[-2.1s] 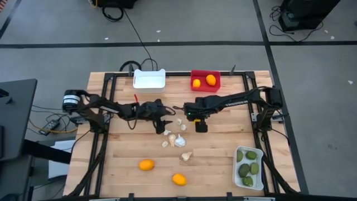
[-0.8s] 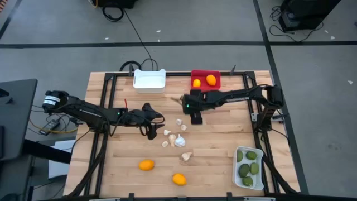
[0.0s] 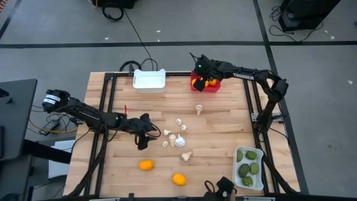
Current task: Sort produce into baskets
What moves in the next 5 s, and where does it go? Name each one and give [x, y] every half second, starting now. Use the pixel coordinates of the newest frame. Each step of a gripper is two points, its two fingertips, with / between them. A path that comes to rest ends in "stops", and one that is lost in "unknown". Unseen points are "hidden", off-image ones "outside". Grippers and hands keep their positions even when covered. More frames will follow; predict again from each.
orange-yellow lemon: [146, 165] [146, 165] [146, 165] [149, 163] [151, 162] [164, 151] [173, 142] [181, 123] [192, 98] hidden [209, 85]
robot's left gripper: [157, 131]/[157, 139] [147, 141]/[146, 147] [144, 157]/[143, 164] [144, 160]/[143, 171] [152, 157]/[152, 167] [169, 145]/[169, 155] [175, 138]/[175, 148] [167, 137]/[168, 151] [167, 141]/[168, 154] [169, 143]/[169, 157] [176, 166]/[171, 179]
robot's right gripper: [198, 81]/[203, 73] [185, 102]/[190, 90] [177, 121]/[181, 109] [177, 132]/[181, 119] [176, 149]/[178, 136] [172, 154]/[174, 142] [170, 146]/[173, 136] [175, 133]/[179, 125] [197, 90]/[204, 84] [206, 81]/[216, 74] [199, 102]/[207, 93]

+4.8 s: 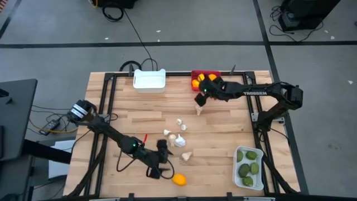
orange-yellow lemon: [179, 179] [179, 179] [180, 176] [186, 162] [191, 150] [193, 146] [193, 143] [195, 132] [199, 107] [203, 86] [203, 80]
robot's left gripper: [173, 156]/[171, 169] [179, 171]/[173, 184] [181, 173]/[176, 184] [184, 162]/[183, 169] [189, 145]/[189, 153] [190, 140]/[191, 147] [191, 140]/[191, 147] [191, 131]/[192, 141] [182, 119]/[186, 130] [179, 112]/[183, 122] [179, 109]/[183, 120]
robot's right gripper: [199, 94]/[207, 86] [198, 112]/[205, 102] [196, 120]/[204, 110] [194, 139]/[199, 128] [195, 153]/[196, 139] [194, 151]/[195, 137] [193, 148]/[194, 137] [193, 137]/[195, 130] [194, 113]/[199, 108] [200, 85]/[205, 82] [201, 80]/[208, 76]

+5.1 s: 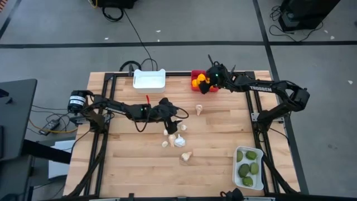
beige garlic bulb: [199, 109] [199, 109] [195, 109] [189, 110] [183, 112] [183, 113] [180, 106] hidden hidden hidden [150, 79]
robot's left gripper: [178, 110]/[182, 120] [175, 109]/[178, 119] [177, 109]/[180, 118] [181, 110]/[184, 118] [184, 109]/[188, 117] [186, 111]/[187, 114] [181, 102]/[182, 105] [167, 88]/[169, 90] [153, 80]/[157, 84] [159, 85]/[163, 92] [174, 107]/[176, 117]
robot's right gripper: [200, 82]/[208, 76] [198, 109]/[202, 99] [198, 112]/[203, 105] [188, 115]/[188, 111] [185, 115]/[186, 110] [186, 116]/[186, 111] [187, 112]/[189, 107] [184, 113]/[187, 108] [184, 115]/[186, 109] [187, 127]/[189, 120] [185, 131]/[187, 122]

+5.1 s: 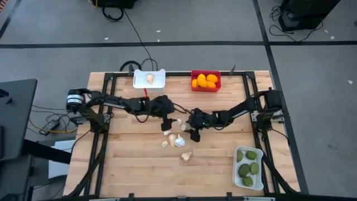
small garlic bulb: [184, 127] [183, 124] [180, 122] [180, 123] [180, 124] [179, 126] [179, 127] [178, 127] [178, 123] [176, 114] hidden
robot's left gripper: [175, 110]/[177, 120] [178, 116]/[178, 126] [179, 116]/[178, 125] [180, 118]/[179, 124] [181, 121]/[180, 126] [180, 119]/[179, 127] [181, 124]/[179, 132] [182, 125]/[180, 131] [181, 124]/[180, 129] [175, 111]/[175, 115] [161, 83]/[162, 86]
robot's right gripper: [185, 132]/[186, 123] [184, 127]/[185, 123] [180, 123]/[180, 122] [180, 124]/[181, 123] [181, 125]/[181, 124] [180, 129]/[180, 127] [180, 129]/[180, 128] [180, 129]/[180, 128] [180, 130]/[180, 128] [179, 119]/[182, 113] [177, 121]/[179, 115]

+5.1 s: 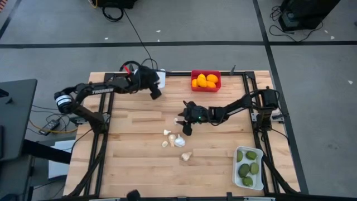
small garlic bulb: [176, 121] [176, 120] [176, 117] [176, 110] [176, 107] [178, 106] [178, 106] [178, 107] hidden hidden hidden
robot's left gripper: [158, 80]/[159, 83] [148, 75]/[153, 80] [162, 88]/[165, 93] [170, 99]/[173, 104] [173, 103]/[176, 108] [178, 105]/[180, 111] [178, 106]/[180, 109] [177, 104]/[178, 107] [179, 105]/[180, 108] [175, 97]/[175, 99] [151, 78]/[153, 80]
robot's right gripper: [176, 122]/[178, 115] [176, 125]/[177, 118] [175, 120]/[176, 118] [175, 110]/[177, 108] [175, 107]/[176, 105] [176, 107]/[178, 104] [176, 106]/[178, 103] [175, 111]/[178, 106] [175, 111]/[182, 101] [178, 106]/[187, 97] [172, 115]/[179, 106]

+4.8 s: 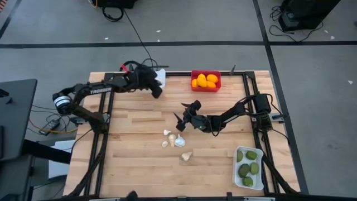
large white garlic bulb: [180, 142] [180, 142] [180, 142] [178, 135] [176, 127] [175, 122] [174, 119] [172, 113] hidden hidden [152, 82]
cream garlic bulb: [186, 156] [186, 156] [186, 156] [186, 156] [186, 156] [186, 156] [186, 156] [186, 156] [186, 156] [188, 157] [194, 162]
robot's left gripper: [159, 82]/[160, 84] [147, 76]/[151, 79] [161, 86]/[165, 94] [171, 111]/[172, 121] [173, 121]/[174, 131] [174, 118]/[174, 129] [174, 117]/[175, 123] [171, 98]/[172, 102] [155, 74]/[158, 77] [152, 77]/[158, 83] [162, 99]/[165, 109]
robot's right gripper: [174, 113]/[182, 103] [172, 127]/[175, 117] [184, 139]/[185, 128] [181, 147]/[180, 135] [178, 137]/[178, 133] [176, 125]/[177, 121] [174, 125]/[175, 120] [176, 125]/[178, 118] [177, 125]/[179, 118] [176, 134]/[177, 126] [171, 142]/[170, 134]

